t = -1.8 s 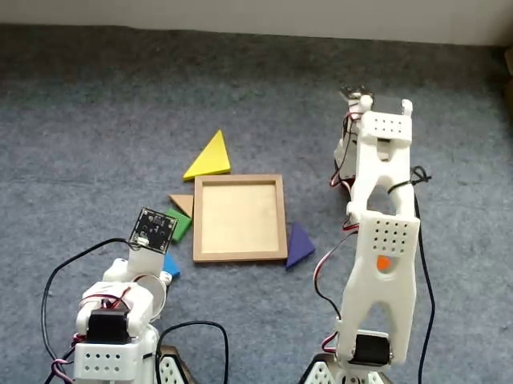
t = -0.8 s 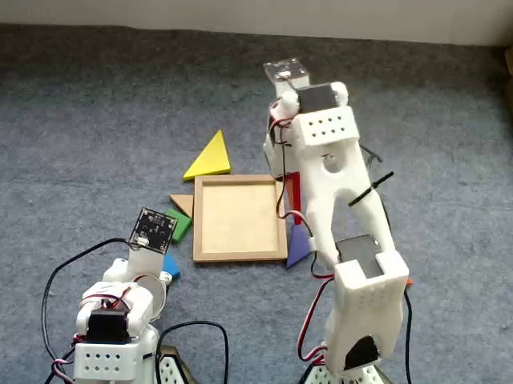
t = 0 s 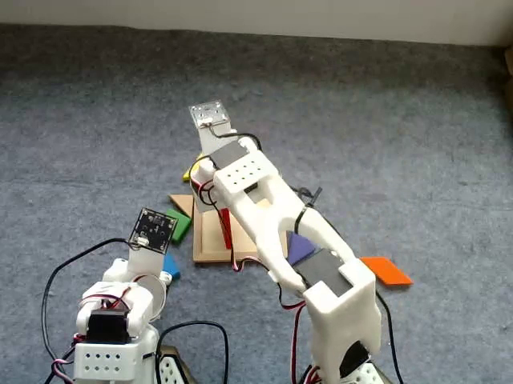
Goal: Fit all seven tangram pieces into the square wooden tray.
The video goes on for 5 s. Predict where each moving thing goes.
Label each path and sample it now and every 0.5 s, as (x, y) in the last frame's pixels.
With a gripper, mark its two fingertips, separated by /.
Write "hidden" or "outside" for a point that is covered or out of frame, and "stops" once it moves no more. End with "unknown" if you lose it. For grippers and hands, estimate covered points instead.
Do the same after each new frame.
red large triangle: (235, 213) (240, 214) (241, 216) (221, 216) (214, 216) stops
left gripper: (138, 270)/(146, 274) (138, 270)/(146, 274) (138, 270)/(146, 274) (138, 270)/(146, 274) (138, 270)/(146, 274) (138, 270)/(146, 274) (138, 270)/(146, 274) (138, 270)/(146, 274) (137, 266)/(145, 269) (133, 229)/(142, 233) (130, 206)/(138, 211)
right gripper: (218, 211)/(242, 201) (228, 214)/(253, 204) (252, 210)/(269, 202) (231, 226)/(246, 217) (221, 233)/(236, 223) (244, 236)/(257, 227) (327, 254)/(337, 252) (324, 262)/(334, 259) (321, 269)/(332, 266) (320, 274)/(331, 272) (326, 275)/(337, 273)

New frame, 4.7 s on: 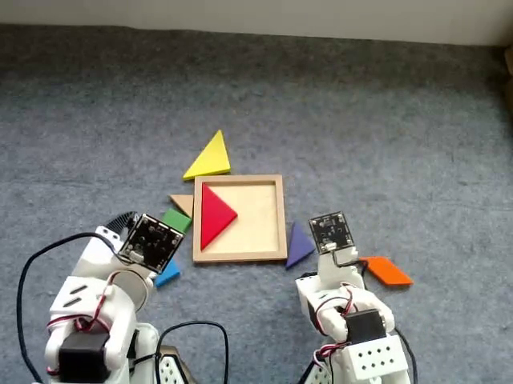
yellow large triangle: (211, 159) (211, 159) (211, 159) (211, 159) (211, 159) (212, 160) (215, 159) (214, 159) (213, 159) (219, 146) (228, 130)
left gripper: (131, 214)/(140, 219) (128, 200)/(137, 205) (160, 181)/(184, 194) (190, 157)/(225, 172) (197, 155)/(234, 172) (201, 155)/(231, 175) (206, 152)/(232, 174) (205, 153)/(237, 172) (204, 153)/(242, 171) (210, 140)/(243, 152) (218, 123)/(244, 129)
right gripper: (320, 276)/(330, 274) (330, 274)/(341, 273) stops

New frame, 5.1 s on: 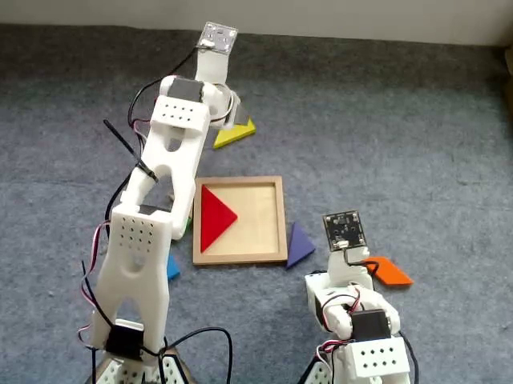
yellow large triangle: (230, 127) (229, 127) (220, 140) (185, 163) (180, 164) (180, 164) (180, 164) (180, 162) (184, 161) (191, 156) (197, 151)
left gripper: (220, 120)/(244, 124) (224, 124)/(244, 129) (215, 133)/(233, 146) (173, 149)/(188, 161) (161, 151)/(176, 165) (162, 152)/(184, 170) (164, 156)/(189, 181) (164, 158)/(190, 186) (171, 158)/(195, 181) (178, 153)/(206, 172) (186, 148)/(218, 162)

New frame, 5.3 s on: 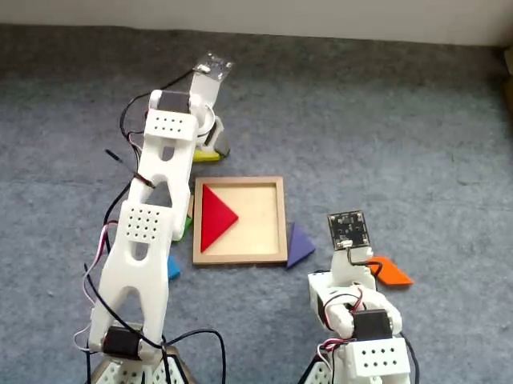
yellow large triangle: (201, 148) (180, 170) (159, 187) (150, 193) (147, 194) (146, 190) (144, 186) (149, 179) (146, 172) (139, 166) (144, 164)
left gripper: (191, 146)/(225, 157) (180, 153)/(201, 165) (152, 160)/(167, 172) (134, 170)/(155, 189) (131, 181)/(160, 206) (131, 178)/(159, 201) (128, 176)/(161, 205) (130, 170)/(166, 196) (130, 165)/(173, 186) (134, 163)/(178, 179) (136, 157)/(165, 171)

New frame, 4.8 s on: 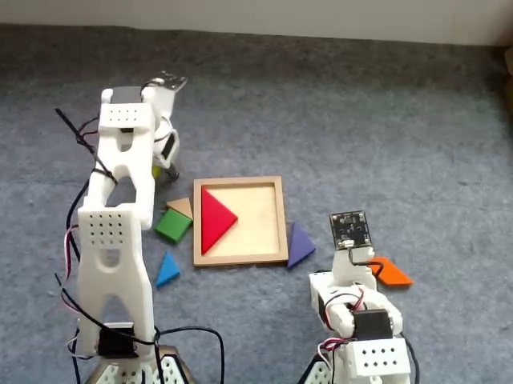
yellow large triangle: (144, 164) hidden hidden hidden hidden (247, 185) (249, 183) (258, 202) (251, 198) (248, 196) (247, 194)
left gripper: (139, 162)/(176, 178) (131, 151)/(148, 161) (184, 156)/(200, 170) (229, 172)/(240, 190) (241, 179)/(250, 202) (240, 182)/(248, 210) (247, 178)/(256, 208) (259, 186)/(273, 214) (244, 185)/(252, 222) (228, 171)/(238, 198) (203, 174)/(217, 196)

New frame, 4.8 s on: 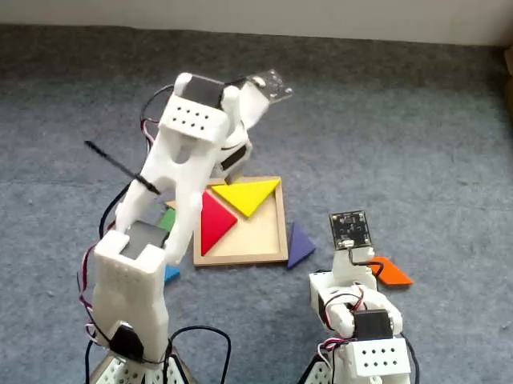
green square: (174, 225) (174, 225) (174, 225) (174, 225) (165, 224) (168, 231) (168, 233) (168, 234) (166, 234) (168, 232) (171, 230)
left gripper: (218, 162)/(230, 183) (180, 192)/(197, 215) (156, 204)/(181, 230) (155, 215)/(184, 234) (151, 213)/(178, 232) (150, 204)/(168, 219) (152, 213)/(179, 233) (155, 218)/(183, 236) (151, 226)/(180, 245) (153, 226)/(178, 244) (156, 224)/(180, 242)

